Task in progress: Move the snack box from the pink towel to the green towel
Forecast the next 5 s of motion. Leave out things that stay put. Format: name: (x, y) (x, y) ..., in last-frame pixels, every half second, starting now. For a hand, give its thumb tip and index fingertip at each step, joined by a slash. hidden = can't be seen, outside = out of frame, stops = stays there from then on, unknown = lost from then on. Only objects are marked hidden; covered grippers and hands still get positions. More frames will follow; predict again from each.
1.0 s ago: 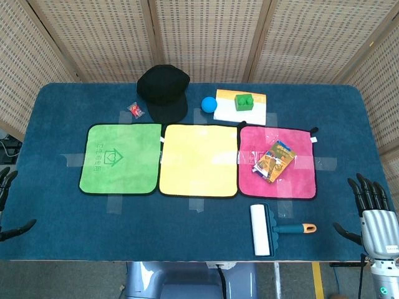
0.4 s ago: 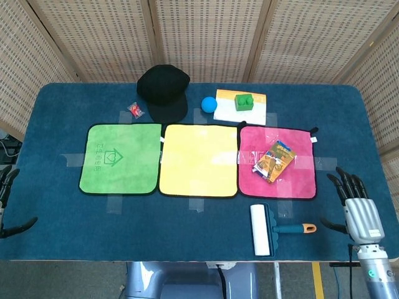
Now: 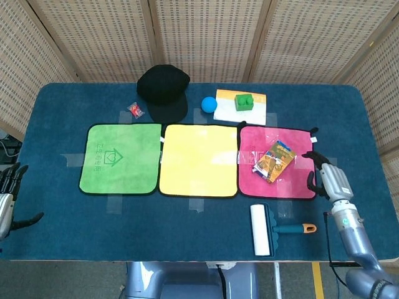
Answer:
orange snack box: (274, 161) (274, 161) (273, 162) (256, 164) (236, 164) (227, 159) (219, 154) (212, 149) stops
left robot hand: (43, 213)/(27, 166) (44, 211)/(29, 164) (45, 211)/(31, 164) (44, 210)/(29, 163) (42, 209)/(27, 162) (42, 209)/(25, 162) (42, 209)/(25, 162) (39, 208)/(22, 162) (39, 208)/(21, 161) (56, 196)/(48, 149) (104, 161)/(116, 133)
right robot hand: (311, 172)/(302, 155) (298, 157)/(291, 144) (290, 159)/(282, 147) (271, 160)/(263, 149) (250, 161)/(242, 149) (238, 160)/(229, 150) (221, 161)/(212, 151) (208, 159)/(199, 149) (214, 148)/(204, 136) (262, 165)/(260, 130) (322, 200)/(327, 155)

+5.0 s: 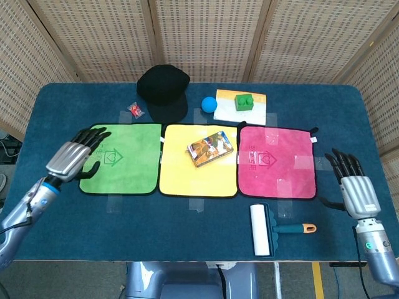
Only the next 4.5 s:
orange snack box: (210, 149) (210, 149) (210, 149) (210, 149) (208, 149) (195, 150) (175, 155) (156, 160) (144, 166) (140, 168)
left robot hand: (99, 162)/(111, 133) (160, 148)/(180, 132) (204, 149)/(216, 135) (221, 156)/(233, 141) (220, 161)/(233, 147) (207, 158)/(219, 148) (183, 158)/(195, 149) (163, 161)/(175, 151) (136, 162)/(149, 150) (120, 156)/(133, 142)
right robot hand: (320, 199)/(325, 154) (337, 207)/(349, 163) (347, 204)/(361, 162) (351, 202)/(367, 161) (354, 200)/(369, 160) (352, 200)/(368, 160) (350, 200)/(365, 160) (347, 200)/(362, 160) (345, 201)/(360, 161) (343, 202)/(357, 162)

